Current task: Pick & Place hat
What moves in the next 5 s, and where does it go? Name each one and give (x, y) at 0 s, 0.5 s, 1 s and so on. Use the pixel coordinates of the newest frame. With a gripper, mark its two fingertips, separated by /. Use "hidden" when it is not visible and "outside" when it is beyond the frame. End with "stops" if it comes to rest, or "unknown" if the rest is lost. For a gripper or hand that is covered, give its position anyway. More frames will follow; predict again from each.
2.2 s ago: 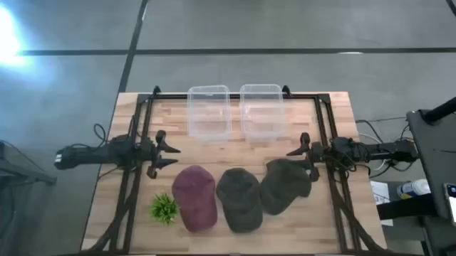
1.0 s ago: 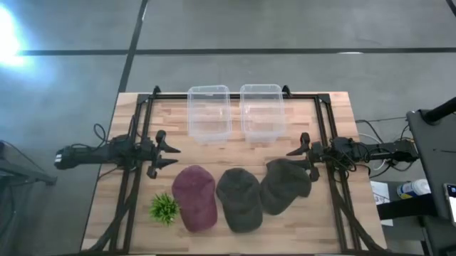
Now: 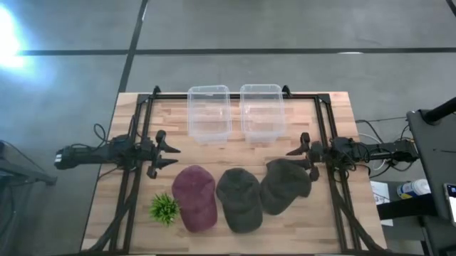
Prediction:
dark olive cap: (284, 186) (284, 186) (284, 186) (284, 186) (284, 186) (284, 185) (285, 186) (291, 193) (281, 135) (275, 127) (269, 119)
robot's right gripper: (287, 161)/(286, 155) (288, 149)/(286, 149) (298, 138)/(295, 138) (285, 177)/(286, 176) (295, 195)/(293, 185) (290, 200)/(287, 190) (287, 196)/(287, 190) (294, 204)/(294, 204) (282, 139)/(282, 139) (265, 103)/(265, 103) (258, 110)/(258, 110)

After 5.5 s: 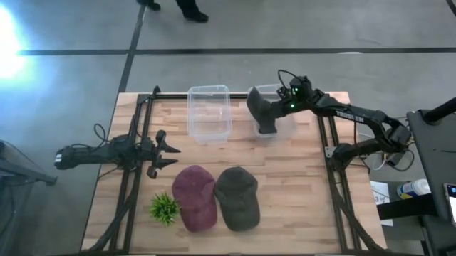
dark olive cap: (263, 112) (268, 114) (271, 115) (271, 115) (271, 115) (271, 115) (271, 115) (271, 115) (272, 115) (269, 111) (265, 109)
charcoal gray cap: (237, 198) (237, 198) (237, 198) (237, 199) (236, 200) (235, 201) (245, 163) (257, 119) (270, 97) (272, 89) (271, 85)
robot's right gripper: (261, 113)/(262, 113) (281, 127)/(284, 122) (264, 184)/(267, 178) (252, 186)/(258, 183) (247, 187)/(257, 184) (245, 195)/(251, 193) (246, 189)/(246, 189) (271, 114)/(271, 114) (283, 97)/(283, 97) (286, 92)/(286, 92) (283, 86)/(284, 86)

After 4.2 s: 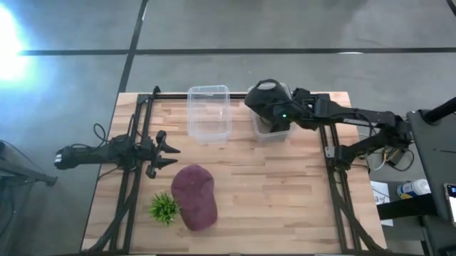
dark olive cap: (272, 114) (266, 109) (265, 109) (260, 108) (256, 109) (252, 108) (248, 107) stops
charcoal gray cap: (269, 101) (275, 82) (269, 88) (268, 93) (258, 93) (253, 99) (248, 102) (249, 99) (248, 102) (251, 98) (247, 99)
clear plastic bin: (271, 112) (265, 108) (263, 108) (258, 108) (254, 107) (251, 107) stops
robot's right gripper: (281, 104)/(281, 104) (290, 84)/(290, 84) (280, 90)/(280, 90) (279, 108)/(279, 108) (272, 97)/(272, 97) (266, 111)/(266, 111) (261, 106)/(262, 106) (251, 96)/(258, 93) (248, 108)/(257, 104) (249, 88)/(259, 84) (248, 88)/(257, 86)

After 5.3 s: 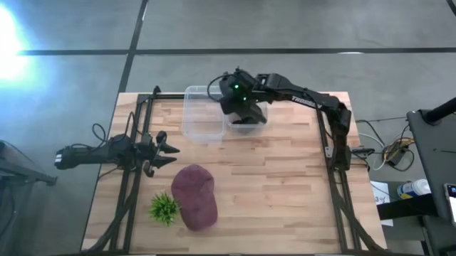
robot's right gripper: (230, 103)/(238, 101) (246, 99)/(255, 95) (244, 90)/(249, 89) (251, 86)/(259, 83) (255, 112)/(267, 105) (247, 123)/(253, 116) (251, 115)/(252, 115) (270, 113)/(278, 108) (259, 115)/(263, 110) (261, 103)/(261, 103) (262, 94)/(262, 95)

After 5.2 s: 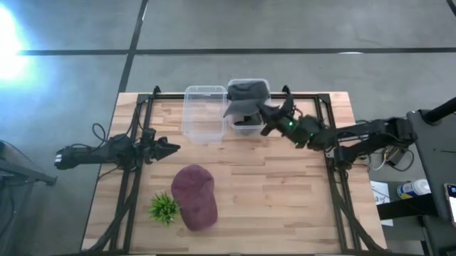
charcoal gray cap: (247, 98) (251, 99) (253, 98) (250, 97) (249, 100) (249, 105) (247, 107) (247, 107) (245, 110) stops
robot's right gripper: (257, 103)/(256, 103) (256, 105)/(256, 105) (259, 103)/(258, 104) (252, 101)/(248, 105) (253, 102)/(249, 107) (247, 113)/(243, 121) (239, 126)/(236, 135) (255, 112)/(263, 111) (249, 109)/(251, 108) (252, 102)/(254, 101) (241, 108)/(245, 107)

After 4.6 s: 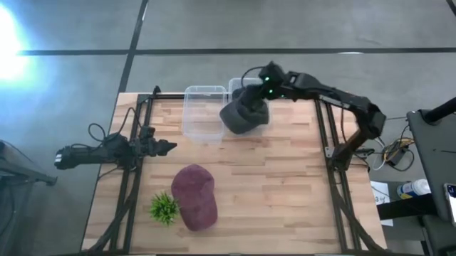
dark olive cap: (249, 108) (249, 108) (248, 108) (248, 109) (249, 110) (258, 113) (260, 113) (262, 115) (265, 117) stops
charcoal gray cap: (244, 110) (245, 110) (245, 104) (243, 102) (246, 107) (256, 111) (259, 112) (261, 113) (263, 115) stops
clear plastic bin: (249, 107) (249, 107) (248, 107) (248, 107) (249, 107) (257, 109) (259, 110) (261, 111) (265, 113) stops
robot's left gripper: (176, 145)/(171, 144) (176, 144)/(171, 144) (176, 144)/(171, 144) (176, 144)/(171, 144) (176, 144)/(171, 144) (176, 144)/(171, 144) (176, 144)/(171, 144) (176, 143)/(171, 143) (176, 143)/(171, 143) (175, 144)/(170, 143) (176, 166)/(176, 170)
robot's right gripper: (255, 95)/(257, 94) (239, 112)/(244, 111) (243, 110)/(249, 108) (240, 98)/(247, 98) (250, 112)/(257, 112) (272, 111)/(280, 111) (281, 120)/(289, 119) (283, 126)/(287, 126) (285, 128)/(290, 128) (275, 128)/(286, 126) (265, 179)/(274, 174)

